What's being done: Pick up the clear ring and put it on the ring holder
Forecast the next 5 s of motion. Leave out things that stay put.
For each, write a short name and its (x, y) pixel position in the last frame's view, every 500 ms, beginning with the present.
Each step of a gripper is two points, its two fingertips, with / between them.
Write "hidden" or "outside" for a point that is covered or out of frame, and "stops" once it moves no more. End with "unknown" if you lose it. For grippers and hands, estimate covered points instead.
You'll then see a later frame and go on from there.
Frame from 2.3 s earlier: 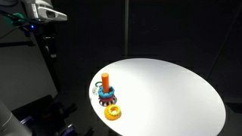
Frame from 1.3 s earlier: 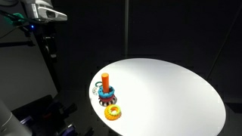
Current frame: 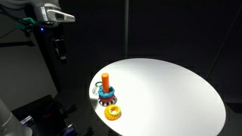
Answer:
gripper: (64, 64)/(60, 61) (83, 67)/(77, 62) (89, 70)/(80, 64) (89, 70)/(80, 64) (89, 75)/(80, 68) (92, 78)/(84, 72) (94, 85)/(86, 79) (96, 87)/(88, 81) (97, 87)/(89, 82) (97, 88)/(89, 83) (96, 89)/(90, 85)

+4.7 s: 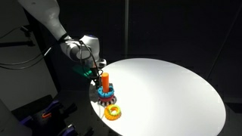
clear ring: (97, 91) (96, 90) (97, 89) (97, 86) (97, 79) (97, 72) (98, 67) (100, 65) (103, 68) (103, 70) (103, 72)
gripper: (97, 89)/(89, 84) (95, 89)/(90, 86) (95, 89)/(93, 87) (96, 85)/(94, 84) (95, 79)/(93, 78) (95, 71)/(92, 70) (96, 65)/(94, 64) (98, 64)/(96, 63) (102, 67)/(100, 65) (102, 69)/(100, 67) (101, 71)/(99, 69)

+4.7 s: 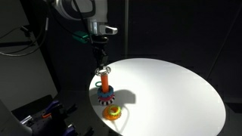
clear ring: (103, 71) (102, 73) (102, 74) (104, 75) stops
gripper: (101, 70)/(99, 68) (101, 71)/(99, 69) (101, 73)/(99, 71) (101, 75)/(99, 73) (101, 75)/(99, 74) (103, 73)/(101, 71) (105, 72)/(101, 68) (107, 71)/(100, 65) (104, 71)/(98, 65) (103, 71)/(97, 64) (102, 73)/(96, 66)

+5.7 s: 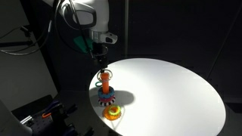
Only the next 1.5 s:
clear ring: (105, 76) (105, 82) (106, 88) (106, 89)

